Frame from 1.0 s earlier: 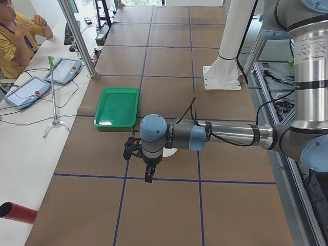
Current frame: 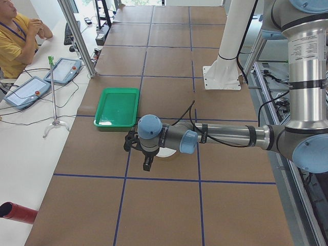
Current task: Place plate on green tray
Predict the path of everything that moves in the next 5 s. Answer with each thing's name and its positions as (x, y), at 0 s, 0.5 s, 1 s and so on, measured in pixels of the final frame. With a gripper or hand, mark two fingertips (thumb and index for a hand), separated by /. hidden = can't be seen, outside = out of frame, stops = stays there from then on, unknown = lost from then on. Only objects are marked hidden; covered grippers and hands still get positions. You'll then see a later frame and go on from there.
white plate with yellow utensil: (164, 144) (164, 144) (164, 144) (164, 144) (160, 133) (155, 121) (146, 114) (133, 110) (121, 106) (117, 106) (117, 108)
black robot gripper: (147, 171)/(148, 162) (152, 169)/(154, 160) (157, 167)/(157, 159) (157, 163)/(158, 158) (153, 153)/(153, 148) (148, 141)/(148, 137) (137, 133)/(138, 129) (122, 126)/(123, 123) (108, 119)/(109, 116) (103, 118)/(105, 114) (104, 124)/(107, 119)
human hand on the right: (34, 22)/(36, 21) (34, 21)/(36, 20) (34, 21)/(36, 20) (34, 22)/(35, 22) (31, 24)/(33, 25) (28, 25)/(31, 27) (28, 26)/(31, 28) (30, 24)/(33, 27) stops

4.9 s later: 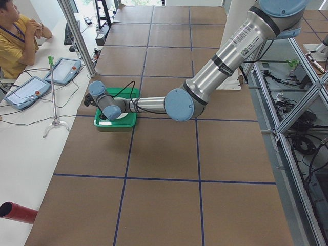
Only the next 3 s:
black robot gripper: (102, 119)/(105, 114) (109, 136)/(111, 130) (115, 153)/(117, 146) (121, 168)/(123, 161) (130, 177)/(132, 168) (139, 185)/(140, 176) (146, 191)/(147, 182)

